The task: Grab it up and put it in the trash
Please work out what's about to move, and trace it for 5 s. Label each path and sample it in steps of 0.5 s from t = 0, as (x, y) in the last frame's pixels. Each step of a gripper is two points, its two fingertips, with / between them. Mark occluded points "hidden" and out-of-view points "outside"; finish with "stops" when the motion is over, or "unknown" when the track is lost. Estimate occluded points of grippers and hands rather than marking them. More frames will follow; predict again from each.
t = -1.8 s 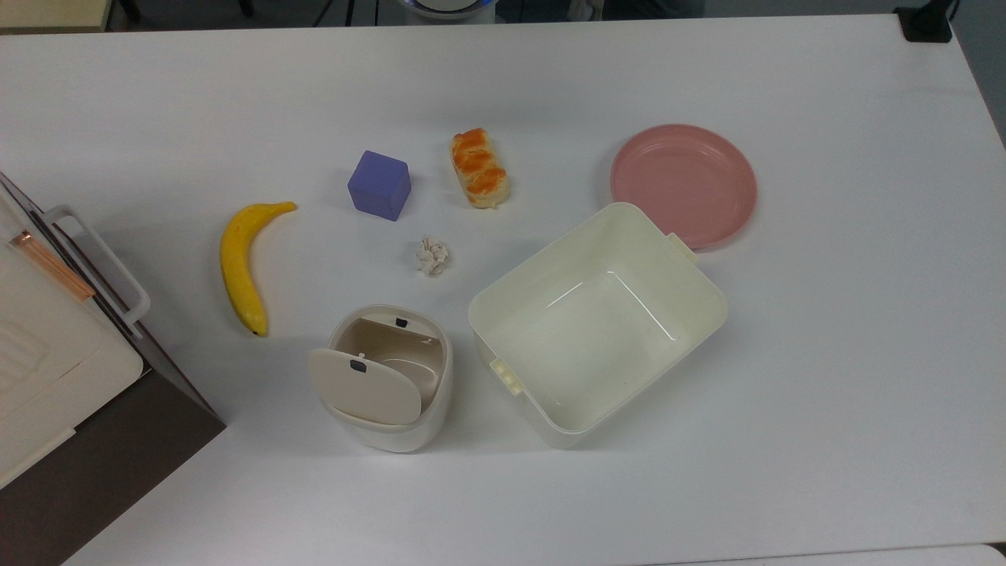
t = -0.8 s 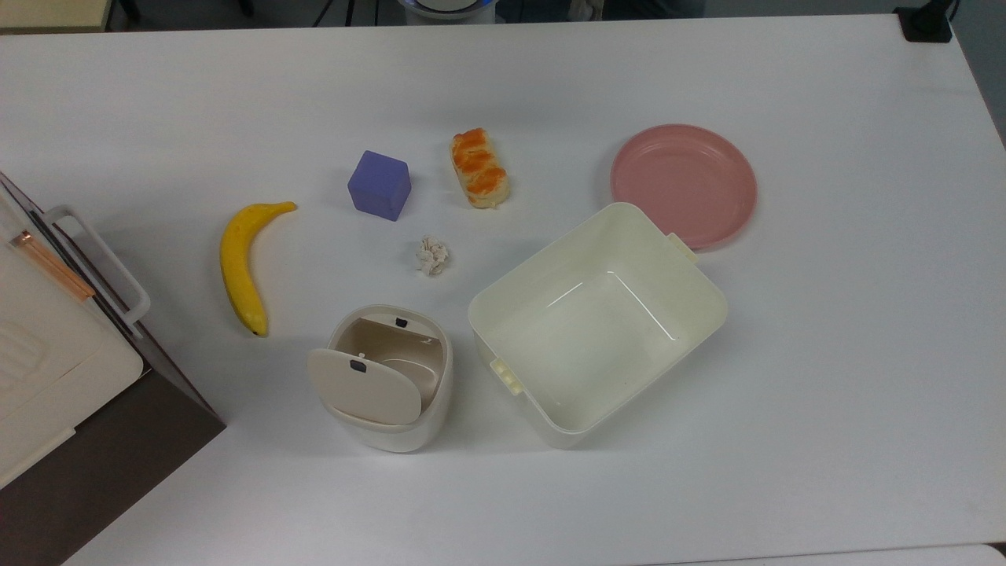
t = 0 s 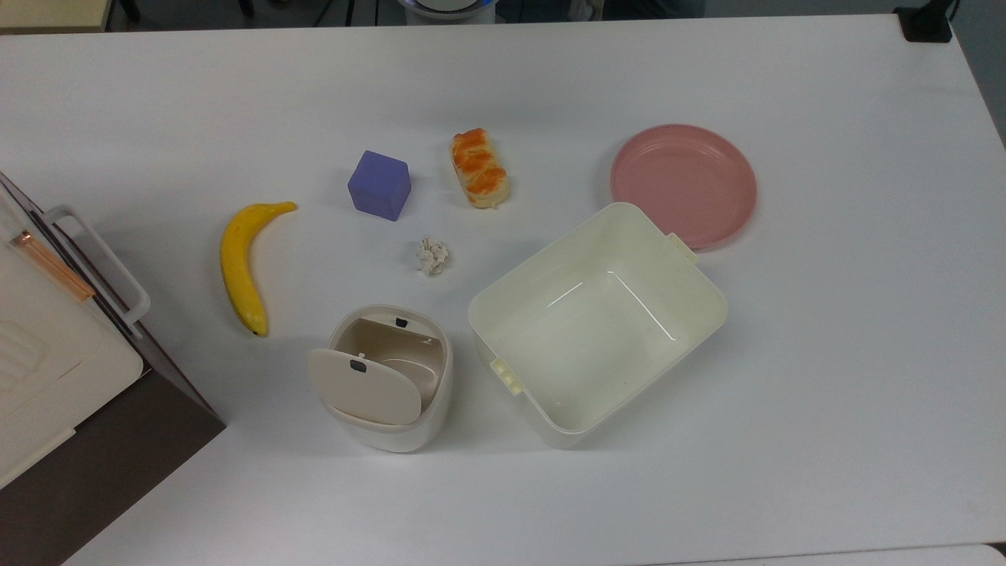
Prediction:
gripper: outside outside outside outside outside (300, 19)/(386, 27) (329, 93)/(409, 99) (341, 149)/(416, 151) (346, 192)/(416, 186) (348, 226)/(414, 218) (393, 243)/(456, 229)

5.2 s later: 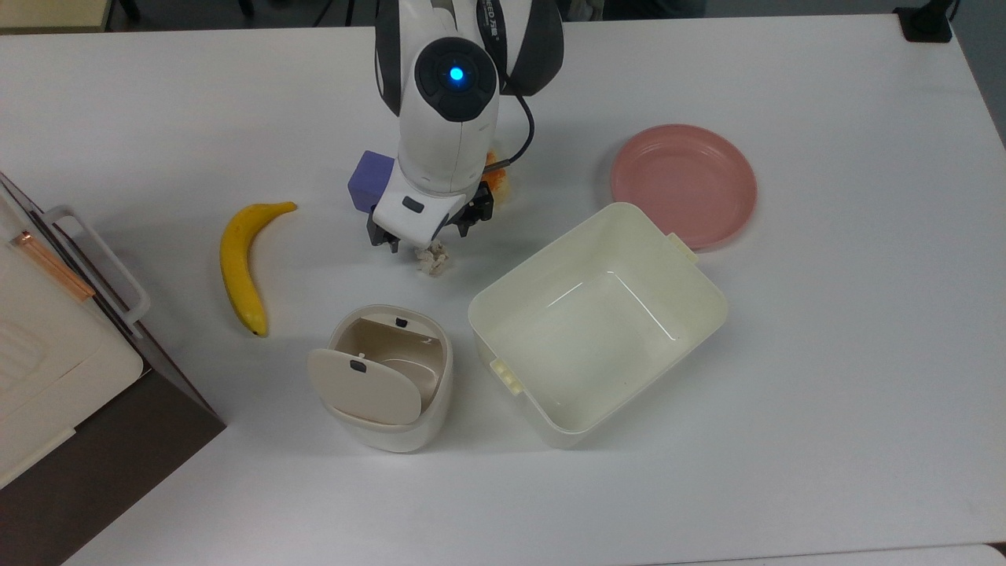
crumpled white paper ball: (432, 256) (431, 260) (429, 267) (427, 269) (421, 272) (414, 276) (411, 280) (404, 281) (391, 274) (378, 296) (374, 334)
gripper: (396, 245)/(460, 230) (396, 250)/(443, 238) (414, 249)/(421, 247) (398, 252)/(428, 245) (381, 256)/(436, 243) (391, 262)/(415, 255) (398, 262)/(405, 260) (395, 264)/(401, 262) (384, 253)/(391, 252) (372, 277)/(379, 276) (368, 308)/(376, 308)

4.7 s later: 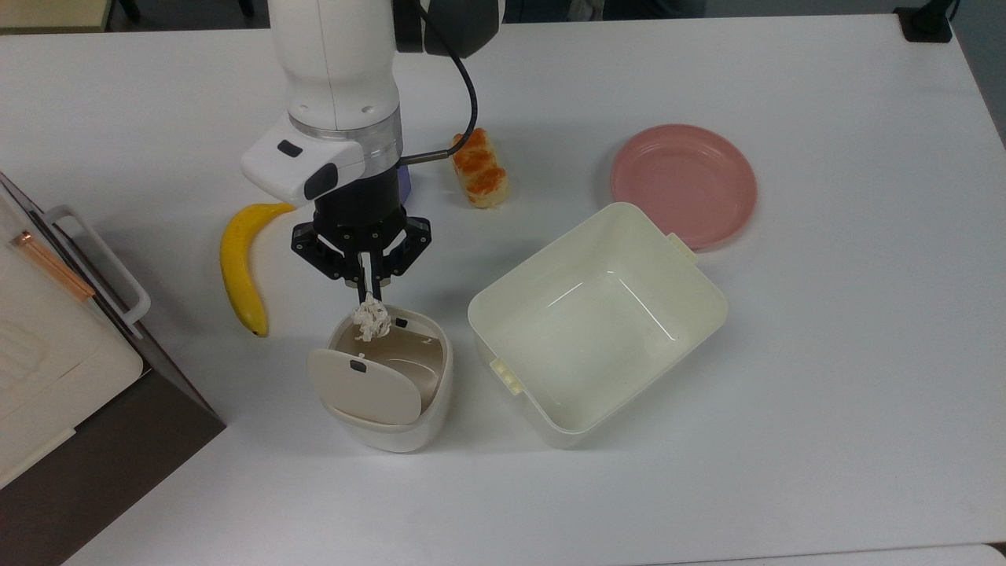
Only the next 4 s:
crumpled white paper ball: (371, 319) (378, 350) (392, 358) (400, 360) stops
gripper: (367, 297)/(375, 297) (374, 331)/(381, 331) (377, 342)/(391, 341) (342, 334)/(422, 332) (308, 252)/(398, 259) (283, 28)/(375, 47) outside outside outside

